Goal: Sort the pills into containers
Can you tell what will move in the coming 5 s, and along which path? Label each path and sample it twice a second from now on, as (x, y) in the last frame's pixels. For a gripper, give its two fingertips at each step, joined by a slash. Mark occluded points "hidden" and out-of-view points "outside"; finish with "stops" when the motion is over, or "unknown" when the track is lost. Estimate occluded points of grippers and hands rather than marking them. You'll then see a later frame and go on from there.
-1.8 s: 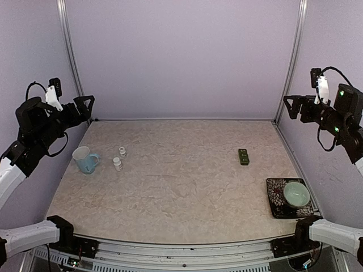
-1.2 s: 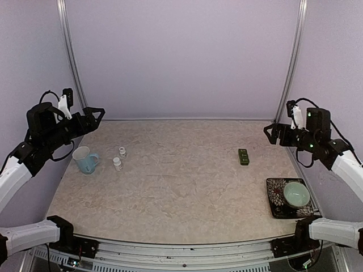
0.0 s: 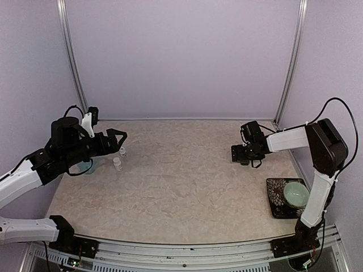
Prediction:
green pill organizer: (243, 157) (242, 157) (227, 159) (199, 167) (193, 166) (188, 174) (184, 180) (182, 183) stops
robot's left gripper: (108, 139)/(126, 135) (110, 138)/(128, 134) (112, 139)/(131, 136) (127, 152)/(143, 156) (146, 157)/(157, 168) (158, 165)/(165, 182) (167, 168)/(172, 186) (172, 173)/(174, 185) (173, 176)/(174, 189) stops
robot's right gripper: (233, 155)/(251, 155) (235, 155)/(246, 155) (222, 160)/(229, 158) (198, 167)/(203, 160) (192, 166)/(194, 158) (188, 178)/(187, 169) (184, 185)/(182, 175) (182, 188)/(180, 179) stops

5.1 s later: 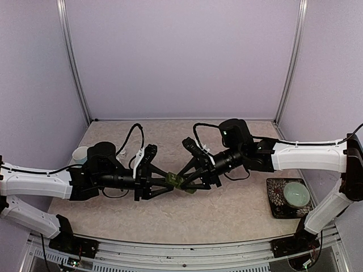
green pill organizer: (181, 182) (180, 182) (180, 182) (180, 182) (179, 181) (177, 178) (175, 180) (174, 181) (173, 180) stops
robot's left gripper: (172, 178)/(173, 187) (171, 178)/(172, 186) (171, 178)/(172, 186) (170, 176)/(172, 184) (169, 176)/(171, 183) (166, 173)/(168, 181) (166, 176)/(168, 184) (164, 177)/(166, 185) (163, 175)/(166, 186) (163, 176)/(165, 184) (162, 174)/(164, 182)

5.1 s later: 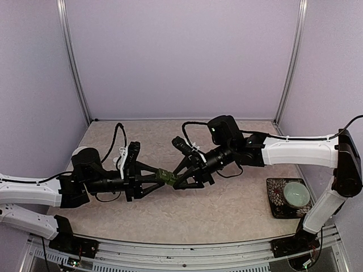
green pill organizer: (171, 178) (174, 176) (178, 168) (179, 171) (180, 171) (181, 172) (183, 173) (184, 175) (185, 177) (189, 179) (187, 171)
robot's left gripper: (162, 173)/(163, 182) (157, 167)/(166, 185) (154, 169)/(163, 169) (168, 168)/(174, 166) (172, 170)/(174, 168) (174, 171)/(176, 170) (177, 170)/(178, 171) (178, 173)/(179, 173) (178, 173)/(180, 174) (157, 160)/(155, 172) (167, 154)/(164, 176)
robot's right gripper: (175, 186)/(172, 178) (175, 184)/(174, 176) (176, 177)/(179, 166) (176, 180)/(179, 169) (177, 180)/(181, 165) (178, 184)/(186, 157) (188, 183)/(188, 170) (185, 181)/(184, 176) (183, 182)/(182, 181) (191, 183)/(189, 184) (187, 176)/(183, 178)

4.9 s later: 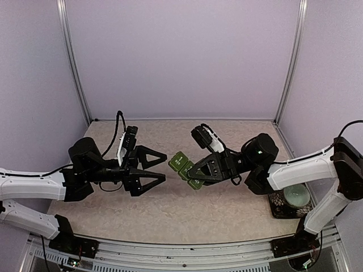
green pill organizer: (188, 171) (184, 174) (183, 175) (182, 175) (182, 175) (181, 175) (180, 174) (181, 173) (180, 179) (180, 181) (181, 182)
robot's left gripper: (166, 157)/(164, 178) (171, 153)/(164, 182) (177, 158)/(171, 178) (174, 161)/(168, 175) (174, 162)/(169, 174) (174, 159)/(168, 176) (170, 159)/(166, 173) (170, 158)/(166, 175) (172, 161)/(165, 180) (172, 165)/(165, 181) (172, 167)/(167, 181)
robot's right gripper: (188, 175)/(184, 177) (184, 179)/(180, 181) (183, 180)/(180, 182) (182, 180)/(178, 182) (182, 181)/(179, 183) (181, 181)/(178, 183) (180, 180)/(177, 182) (180, 181)/(177, 183) (180, 185)/(177, 187) stops

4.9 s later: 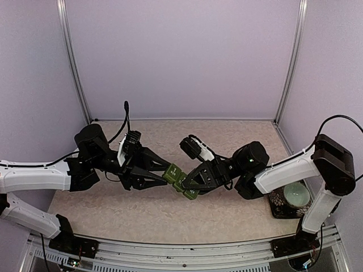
green pill organizer: (181, 181) (178, 186) (177, 188) (176, 189) (177, 189) (177, 191) (177, 192) (176, 191) (176, 194) (176, 194) (182, 179)
robot's left gripper: (172, 168)/(167, 180) (171, 150)/(165, 178) (163, 152)/(158, 182) (163, 161)/(162, 190) (165, 161)/(166, 188) (167, 165)/(169, 190) (166, 157)/(168, 180) (168, 155)/(174, 173) (168, 153)/(176, 168) (166, 154)/(175, 168) (139, 140)/(153, 146)
robot's right gripper: (182, 187)/(178, 190) (177, 190)/(175, 193) (176, 194)/(174, 196) (177, 194)/(175, 196) (177, 194)/(175, 196) (177, 195)/(176, 197) (178, 199)/(177, 201) (177, 199)/(176, 200) (177, 201)/(176, 202) (178, 199)/(177, 200) (182, 185)/(182, 187)

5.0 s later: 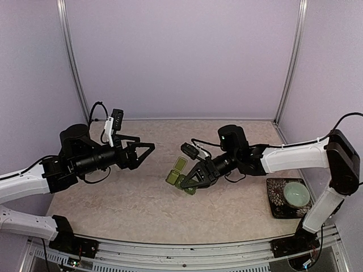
green pill organizer: (182, 180) (182, 175) (184, 173) (186, 174) (190, 174) (196, 175) stops
robot's left gripper: (139, 140)/(153, 146) (131, 147)/(146, 150) (130, 148)/(145, 150) (131, 148)/(145, 151) (131, 149)/(146, 151) (131, 148)/(146, 150) (131, 150)/(146, 152) stops
robot's right gripper: (182, 185)/(182, 187) (182, 178)/(183, 180) (183, 176)/(185, 179) (186, 177)/(188, 180) (188, 173)/(194, 179) (192, 167)/(203, 172) (198, 163)/(213, 164) (203, 168)/(218, 163) (193, 165)/(195, 165) (192, 174)/(195, 174) (193, 176)/(195, 176)

